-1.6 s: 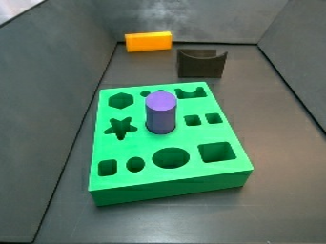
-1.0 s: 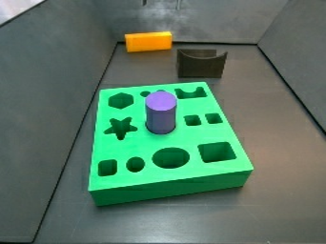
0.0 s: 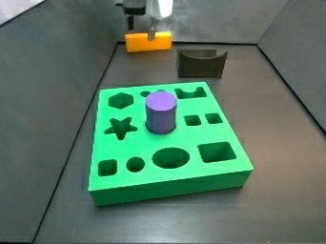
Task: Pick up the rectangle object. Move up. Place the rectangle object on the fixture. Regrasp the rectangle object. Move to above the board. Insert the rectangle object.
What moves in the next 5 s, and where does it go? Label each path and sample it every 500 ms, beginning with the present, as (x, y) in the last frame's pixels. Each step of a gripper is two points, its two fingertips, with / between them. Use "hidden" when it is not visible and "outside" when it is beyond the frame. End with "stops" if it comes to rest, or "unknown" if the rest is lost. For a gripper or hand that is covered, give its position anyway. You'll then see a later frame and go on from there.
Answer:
orange rectangular block: (148, 42) (148, 42) (148, 42) (148, 42) (149, 42) (151, 43) (153, 40) (153, 28) (153, 12) (157, 4) (168, 9)
gripper: (152, 40)/(134, 31) (153, 45)/(139, 34) (157, 44)/(146, 33) (156, 53)/(150, 40) (154, 49)/(151, 44) (158, 49)/(154, 44) (159, 48)/(155, 43) (158, 33)/(155, 29) (159, 18)/(155, 14) outside (171, 9)/(163, 5)

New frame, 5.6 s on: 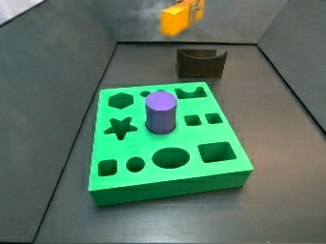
orange rectangular block: (182, 15) (197, 11) (208, 3) (208, 3) (207, 3) (205, 26) (205, 40) (204, 46) stops
gripper: (194, 22)/(181, 19) (205, 21)/(190, 21) (215, 9)/(199, 10) (216, 6)/(200, 8) (216, 7)/(200, 7) (212, 34)/(198, 34) (211, 54)/(197, 53) (211, 54)/(197, 54) (223, 43)/(192, 43) (229, 15)/(195, 15) outside

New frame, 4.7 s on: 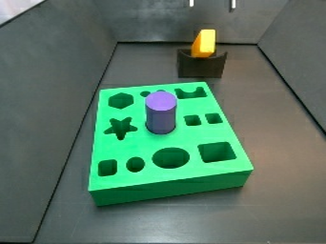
orange rectangular block: (203, 47) (203, 47) (203, 47) (203, 47) (203, 47) (203, 47) (203, 47) (203, 47) (203, 47) (203, 47) (205, 38)
gripper: (232, 10)/(196, 9) outside outside outside outside outside outside outside (226, 28)/(192, 28) (222, 50)/(190, 50) (215, 40)/(201, 40)

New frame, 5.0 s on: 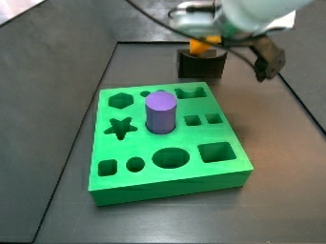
orange rectangular block: (205, 38) hidden hidden hidden hidden hidden (160, 7) (164, 13) (175, 23) (203, 34) (210, 36)
gripper: (215, 40)/(201, 40) (220, 14)/(203, 14) outside outside outside outside outside outside outside outside outside

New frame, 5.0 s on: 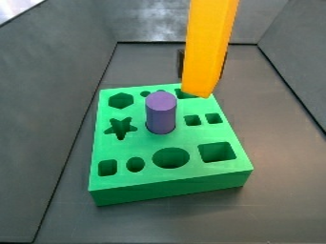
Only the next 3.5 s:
orange rectangular block: (210, 36) (212, 43) (222, 60) (229, 98) (236, 108) (223, 116) (205, 125) (194, 130)
green shape board: (167, 139) (167, 139) (167, 139) (167, 139) (167, 139) (159, 137) (149, 135) (143, 134)
purple cylinder: (161, 113) (161, 113) (161, 113) (161, 113) (161, 113) (154, 112) (145, 110) (139, 109)
gripper: outside outside (235, 40)/(209, 28) (232, 101)/(219, 82) (237, 106)/(225, 87) (242, 101)/(230, 84) (205, 117)/(198, 98) (191, 134)/(186, 114)

